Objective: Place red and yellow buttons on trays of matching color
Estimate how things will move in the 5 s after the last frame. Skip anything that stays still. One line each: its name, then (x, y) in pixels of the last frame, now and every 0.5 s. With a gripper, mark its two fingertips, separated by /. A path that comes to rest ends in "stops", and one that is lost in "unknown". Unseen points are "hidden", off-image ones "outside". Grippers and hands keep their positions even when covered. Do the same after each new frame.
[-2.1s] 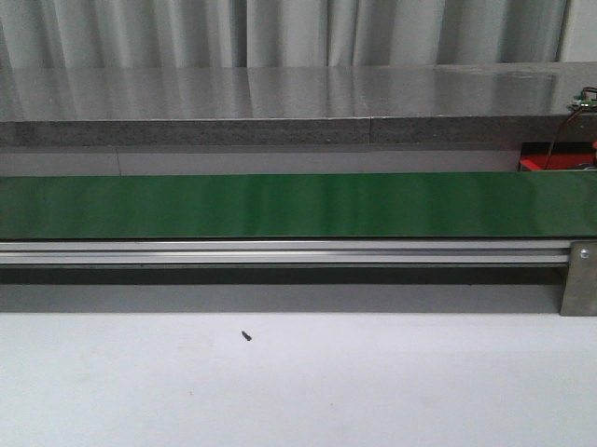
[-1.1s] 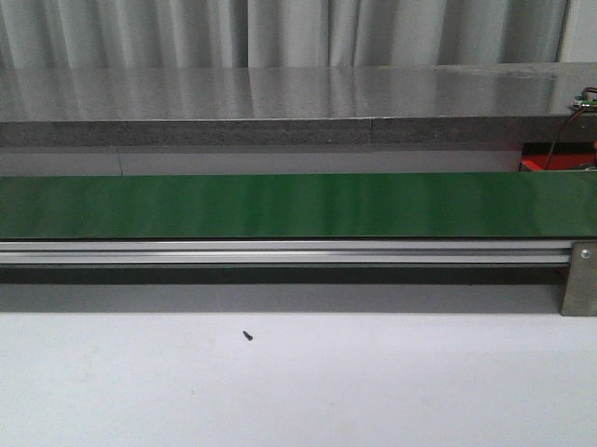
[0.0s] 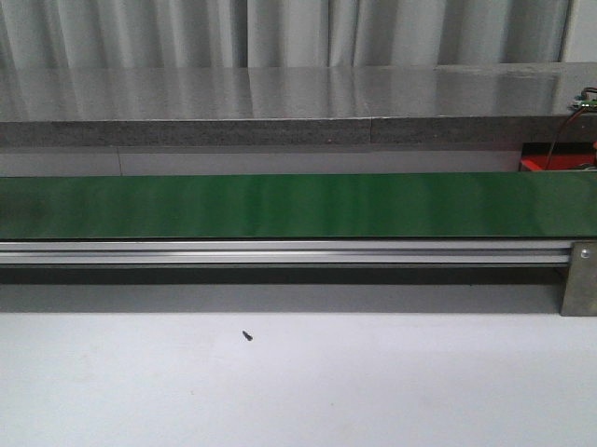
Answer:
yellow push button: hidden hidden (1, 190) (11, 175) (34, 166) (66, 166) (101, 166) (138, 165) (177, 165) (215, 165) (249, 165)

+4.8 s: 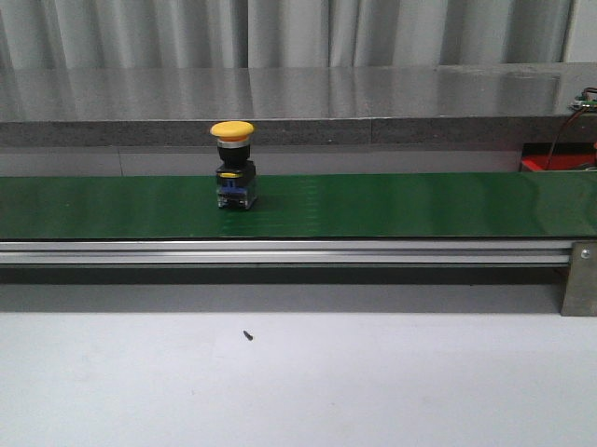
yellow push button: (234, 165) (271, 164) (308, 164) (346, 164) (386, 164) (424, 163) (463, 163) (497, 149) (529, 132) hidden hidden
yellow push button: hidden hidden hidden hidden (30, 168) (58, 168) (94, 167) (132, 166) (171, 166) (208, 166) (243, 166)
robot's right gripper: outside outside outside outside outside outside outside (515, 116)/(571, 121) (512, 160)/(542, 162) (584, 89)/outside outside

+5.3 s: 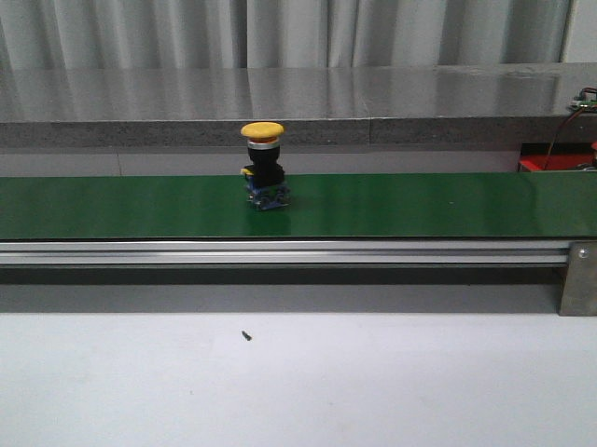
yellow push button: (265, 166) (303, 165) (343, 165) (384, 164) (422, 164) (453, 164) (485, 164) hidden hidden hidden hidden
robot's right gripper: outside outside outside outside outside (497, 132)/(544, 128) (484, 160)/(511, 157) (565, 99)/outside outside outside outside

